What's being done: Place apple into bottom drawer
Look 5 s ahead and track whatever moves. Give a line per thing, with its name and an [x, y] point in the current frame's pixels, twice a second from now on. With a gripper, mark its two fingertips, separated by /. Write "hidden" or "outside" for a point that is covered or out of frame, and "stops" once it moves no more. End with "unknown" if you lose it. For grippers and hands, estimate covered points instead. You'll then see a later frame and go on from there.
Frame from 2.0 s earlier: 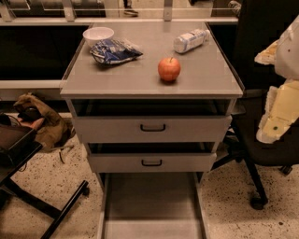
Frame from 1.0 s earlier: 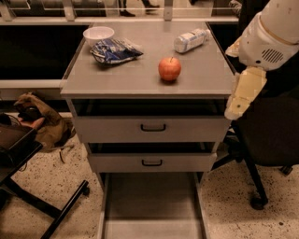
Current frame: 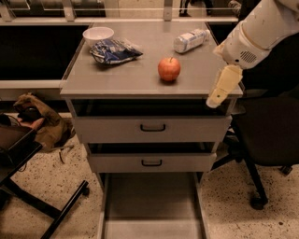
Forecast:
robot gripper: [212, 105]/[215, 52] [198, 99]/[205, 51] [184, 96]/[191, 51] [182, 94]/[189, 51] [180, 88]/[187, 49] [176, 86]/[182, 48] [170, 85]/[175, 49] [165, 83]/[170, 49] [164, 79]/[167, 53] [163, 78]/[166, 56] [164, 81]/[167, 57]

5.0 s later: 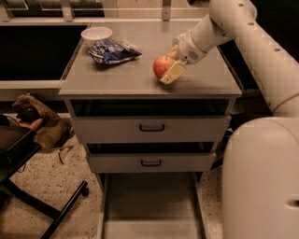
red apple: [165, 68] [170, 76] [175, 84] [180, 94] [185, 109] [190, 124] [189, 140] [181, 153] [174, 166] [170, 176] [165, 185]
robot gripper: [164, 81]/[167, 57] [168, 90]/[172, 65] [173, 99]/[177, 72] [177, 110]/[181, 82] [182, 126]/[186, 96] [186, 141]/[190, 111] [185, 157]/[189, 127] [179, 169]/[182, 140] [172, 182]/[175, 154] [168, 190]/[171, 164] [163, 200]/[165, 174]

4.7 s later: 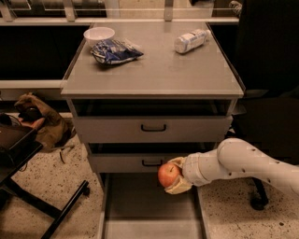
red apple: [170, 176] [162, 190] [158, 198] [156, 203] [154, 208] [157, 211] [155, 214] [157, 215] [157, 217] stops
robot gripper: [168, 190]/[171, 164] [160, 205]/[163, 179] [156, 212]/[159, 188] [154, 217]/[158, 193] [151, 221]/[156, 198] [153, 223]/[158, 202] [152, 226]/[157, 205] [153, 225]/[160, 207] [153, 227]/[161, 210] stops

